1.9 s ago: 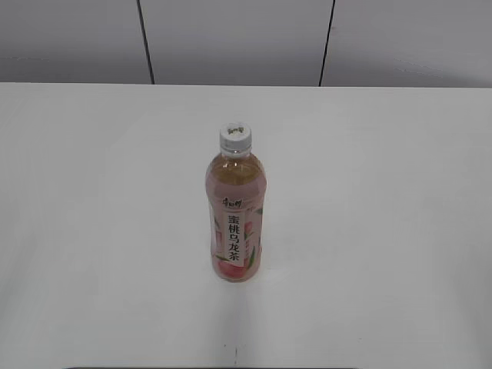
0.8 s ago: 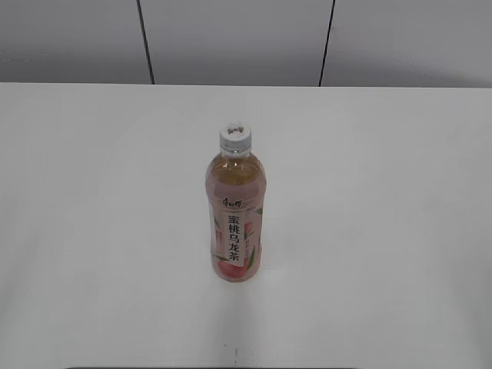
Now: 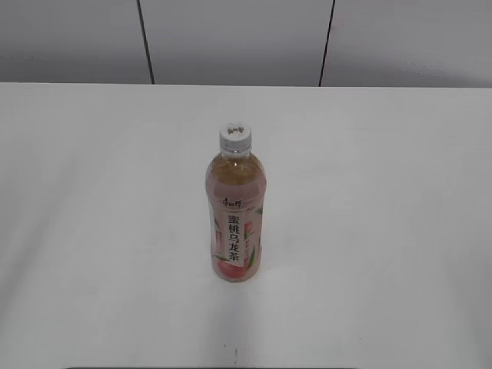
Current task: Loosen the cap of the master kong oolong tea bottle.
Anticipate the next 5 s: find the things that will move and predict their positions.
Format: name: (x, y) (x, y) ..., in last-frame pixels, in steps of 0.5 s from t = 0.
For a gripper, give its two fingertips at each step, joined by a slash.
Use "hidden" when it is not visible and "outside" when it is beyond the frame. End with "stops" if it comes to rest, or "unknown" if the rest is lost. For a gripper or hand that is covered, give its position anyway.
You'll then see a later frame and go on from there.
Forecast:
robot's left gripper: outside outside outside (50, 163)/(81, 181) (98, 153)/(127, 186) (118, 138)/(141, 174) (155, 177)/(172, 213) (210, 188)/(225, 222) (237, 173)/(252, 208) (254, 175)/(271, 208) (249, 183)/(267, 215)

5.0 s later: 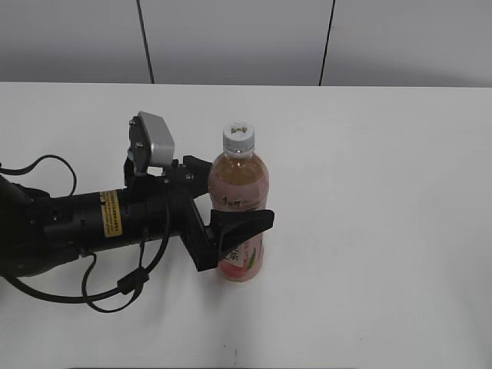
robot's right gripper: outside outside outside outside outside outside (379, 61)/(408, 47) (264, 68)/(295, 49) (217, 102)/(252, 85) (226, 132)/(262, 116) (226, 146)/(256, 132)

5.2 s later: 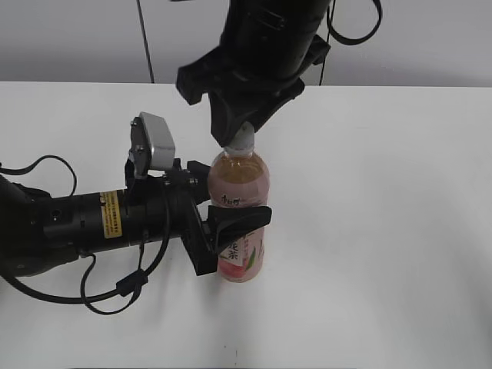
robot's right gripper: (226, 134)/(247, 124) (226, 136)/(244, 123) (235, 140)/(234, 119) (245, 141)/(224, 122) (249, 135)/(222, 127) (250, 137)/(219, 124) (249, 143)/(220, 98) (205, 106)/(238, 77) (217, 103)/(264, 92) (218, 125)/(265, 115) (223, 139)/(256, 130)

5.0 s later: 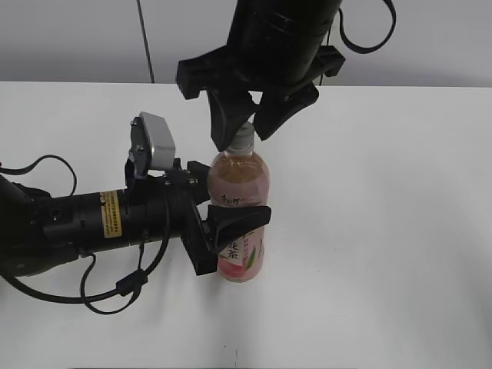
white bottle cap: (238, 134) (238, 135) (239, 135) (239, 136) (251, 117) (271, 89) (315, 99) (371, 190) (379, 245) (366, 256) (366, 256)
robot's right gripper: (223, 139)/(256, 130) (232, 141)/(249, 128) (244, 146)/(239, 124) (251, 141)/(228, 124) (250, 131)/(223, 119) (255, 116)/(229, 104) (326, 92)/(323, 70) (398, 222)/(405, 206) (375, 256)/(385, 241) (379, 265)/(409, 240) (477, 271)/outside

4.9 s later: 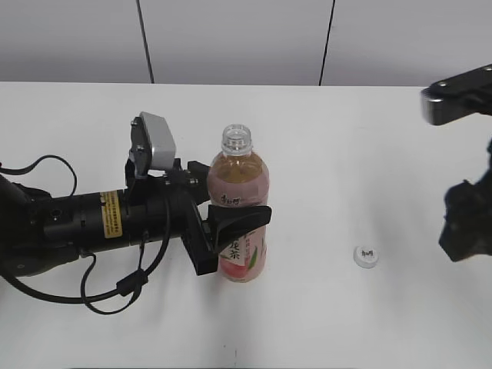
robot's left gripper: (253, 188)/(266, 212) (252, 185)/(269, 219) (252, 178)/(270, 213) (254, 140)/(272, 176) (246, 88)/(267, 123) (208, 23)/(238, 54) (196, 38)/(219, 78) outside outside stops
robot's right gripper: (459, 256)/outside outside outside stops

